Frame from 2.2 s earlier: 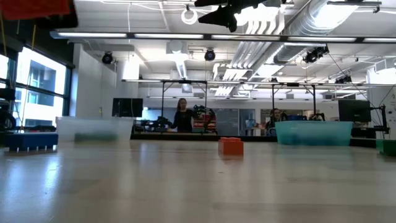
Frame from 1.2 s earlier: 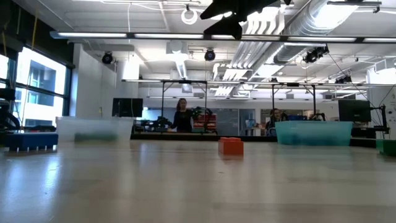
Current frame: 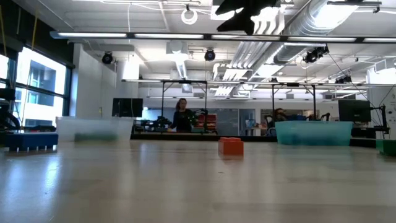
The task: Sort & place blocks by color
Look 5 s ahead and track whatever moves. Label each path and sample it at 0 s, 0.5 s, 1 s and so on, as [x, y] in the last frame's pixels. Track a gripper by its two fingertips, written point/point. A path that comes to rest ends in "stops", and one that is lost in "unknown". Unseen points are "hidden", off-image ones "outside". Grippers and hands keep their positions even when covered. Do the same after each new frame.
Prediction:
blue toy brick: [32, 141] [32, 141] [32, 141] [32, 141] [32, 141] [32, 141] [32, 141] [45, 139] [91, 113] [147, 55] [168, 17]
robot's left gripper: outside outside [37, 77]/[56, 73] [42, 110]/[63, 109] [32, 129]/[55, 129] [27, 132]/[50, 133] [33, 145]/[56, 146] [48, 144]/[57, 145] [98, 125]/[106, 121] [160, 55]/[164, 46] [177, 13]/[178, 4]
robot's right gripper: [215, 16]/[217, 30] [228, 13]/[230, 28] [230, 15]/[232, 30] [230, 15]/[232, 30] [230, 15]/[232, 30] [229, 14]/[231, 29] [228, 13]/[231, 29] [228, 13]/[231, 29] [227, 12]/[230, 28] outside/[224, 16] outside/[218, 3]

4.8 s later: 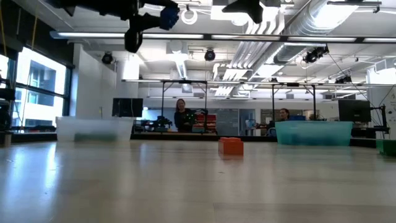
blue toy brick: [168, 17] hidden hidden hidden hidden hidden hidden hidden hidden [213, 61] [232, 73]
robot's left gripper: [175, 21]/[176, 11] outside outside outside outside outside outside outside outside [178, 20]/[179, 3] [175, 33]/[178, 19]
robot's right gripper: outside/[222, 12] outside outside outside outside outside outside outside outside/[171, 5] [194, 50]/[198, 56] [234, 88]/[239, 91]

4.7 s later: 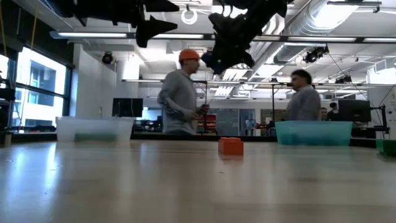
blue toy brick: [213, 61] [244, 81] [276, 101] [308, 121] [305, 131] [304, 136] stops
robot's left gripper: [177, 25]/[179, 10] [173, 37]/[177, 24] [173, 38]/[176, 25] [173, 38]/[176, 25] [172, 40]/[176, 27] [172, 40]/[176, 28] [170, 47]/[174, 36] stops
robot's right gripper: [207, 67]/[212, 72] [257, 98]/[263, 99] [293, 103]/[298, 101] [306, 124]/[311, 122] [302, 128]/[308, 126] [300, 128]/[310, 126] [291, 107]/[302, 105] [287, 96]/[301, 98] [296, 87]/[314, 90] [337, 69]/[350, 77] outside

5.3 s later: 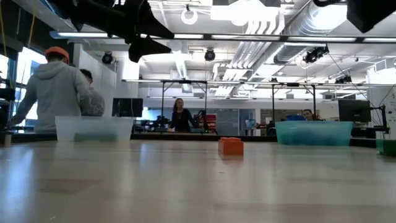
long red toy brick: hidden hidden hidden hidden hidden [293, 53] [230, 27] [215, 9] hidden hidden hidden
robot's left gripper: [171, 50]/[174, 37] [171, 50]/[174, 37] [171, 50]/[174, 37] [171, 50]/[173, 37] [172, 47]/[173, 32] [177, 28]/[175, 10] [179, 17]/outside [179, 3]/outside outside outside outside
robot's right gripper: outside outside outside outside outside [301, 60]/[304, 71] [227, 30]/[230, 42] [207, 5]/[210, 18] outside outside outside

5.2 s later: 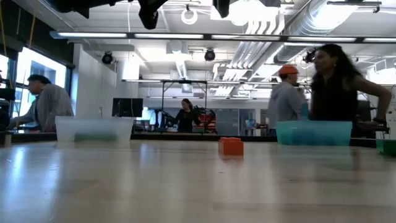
long red toy brick: hidden hidden hidden hidden [151, 4] [79, 16] [16, 25] hidden hidden hidden hidden
robot's left gripper: outside outside outside outside outside [120, 18]/[117, 5] outside outside outside outside outside
robot's right gripper: outside outside outside outside/[166, 1] outside/[173, 19] [171, 10]/[181, 35] [178, 24]/[189, 47] [180, 33]/[191, 53] [183, 40]/[194, 58] [186, 43]/[197, 61] [190, 48]/[202, 66]

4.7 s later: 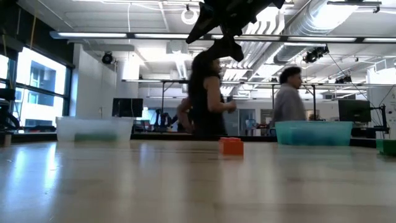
robot's left gripper: outside outside [99, 57]/[103, 40] [120, 57]/[127, 46] [124, 58]/[131, 47] [125, 58]/[132, 47] [126, 57]/[132, 46] stops
robot's right gripper: [187, 44]/[198, 62] [204, 63]/[219, 78] [243, 87]/[260, 94] [282, 94]/[299, 94] [324, 107]/[338, 100] [360, 113]/[377, 104] [350, 116]/[383, 113] [372, 125]/outside [369, 130]/outside [370, 148]/outside [382, 155]/outside

